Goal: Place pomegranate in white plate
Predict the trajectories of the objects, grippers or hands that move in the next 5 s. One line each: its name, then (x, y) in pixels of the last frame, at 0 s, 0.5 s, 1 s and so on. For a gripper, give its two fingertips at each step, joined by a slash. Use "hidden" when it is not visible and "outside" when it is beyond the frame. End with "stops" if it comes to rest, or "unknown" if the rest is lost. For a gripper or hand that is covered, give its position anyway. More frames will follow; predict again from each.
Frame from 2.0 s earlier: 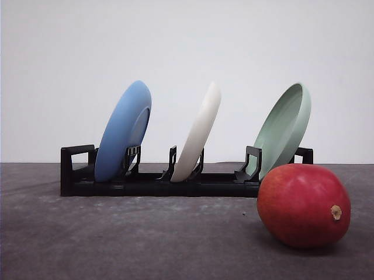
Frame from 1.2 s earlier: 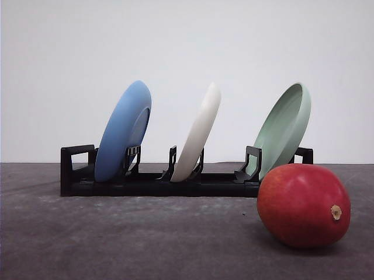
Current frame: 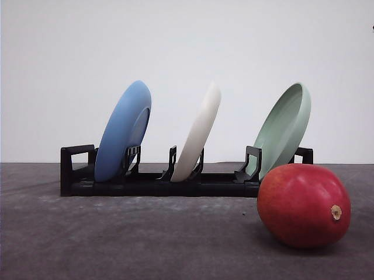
white plate: (196, 132) (196, 132) (196, 132) (196, 132) (196, 132) (196, 132) (196, 132) (195, 132) (193, 98) (187, 53) (170, 63)
left gripper: outside outside outside outside (196, 114)/(230, 113) (198, 110)/(227, 110) (200, 106)/(223, 107) (202, 103)/(219, 103) (202, 82)/(221, 83) outside outside

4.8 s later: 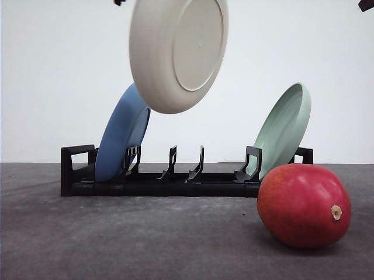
white plate: (179, 43) (158, 94) (137, 145) (128, 192) (129, 217) (130, 222) stops
red pomegranate: (304, 205) (304, 205) (304, 205) (304, 205) (304, 205) (304, 205) (304, 205) (304, 205) (304, 205) (304, 205) (260, 191)
left gripper: outside outside (202, 160)/(193, 170) (207, 185)/(197, 193) (204, 193)/(193, 195) (142, 161)/(132, 161) (46, 117)/(38, 119) (6, 99)/(0, 101) (4, 98)/(0, 100) stops
right gripper: (361, 9)/(373, 17) (361, 9)/(373, 17) (361, 9)/(373, 17) (361, 9)/(373, 17) (361, 9)/(373, 17) (361, 10)/(373, 19) (362, 13)/(373, 23) (340, 54)/(366, 63) (301, 119)/(354, 128) (262, 184)/(341, 192) (221, 186)/(296, 190)

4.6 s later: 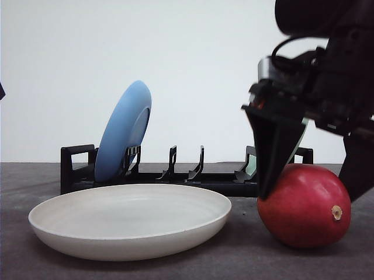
red pomegranate: (304, 205) (249, 187) (194, 169) (166, 168) (155, 179) (145, 189) (143, 192) stops
right gripper: (262, 198)/(342, 205) (210, 184)/(285, 187) (158, 169)/(228, 169) (129, 162)/(196, 161) (116, 160)/(182, 160) (103, 159)/(167, 159) (160, 131)/(213, 142) (248, 115)/(296, 131) (328, 113)/(373, 128) (343, 117)/(373, 132) (349, 118)/(373, 133)

